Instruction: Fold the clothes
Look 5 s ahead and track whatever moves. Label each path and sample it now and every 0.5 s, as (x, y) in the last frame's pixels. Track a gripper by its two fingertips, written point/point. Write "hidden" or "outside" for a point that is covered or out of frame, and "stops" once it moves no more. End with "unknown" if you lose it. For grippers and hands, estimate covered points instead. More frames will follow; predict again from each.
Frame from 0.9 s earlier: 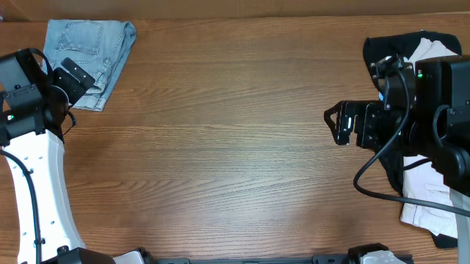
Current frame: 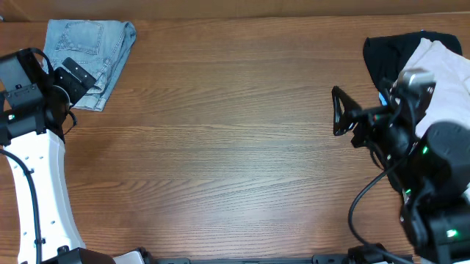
robot's left gripper: (54, 102)/(82, 72) (55, 102)/(83, 72) (57, 101)/(85, 72) (57, 101)/(85, 72) (57, 101)/(85, 72) (57, 101)/(85, 72) (69, 88)/(102, 61) (62, 107)/(100, 83) (101, 155)/(134, 141) (109, 156)/(142, 147) (116, 161)/(148, 151)
robot's right gripper: (334, 91)/(379, 84) (323, 137)/(365, 125) (323, 149)/(365, 138) (317, 157)/(356, 146) stops

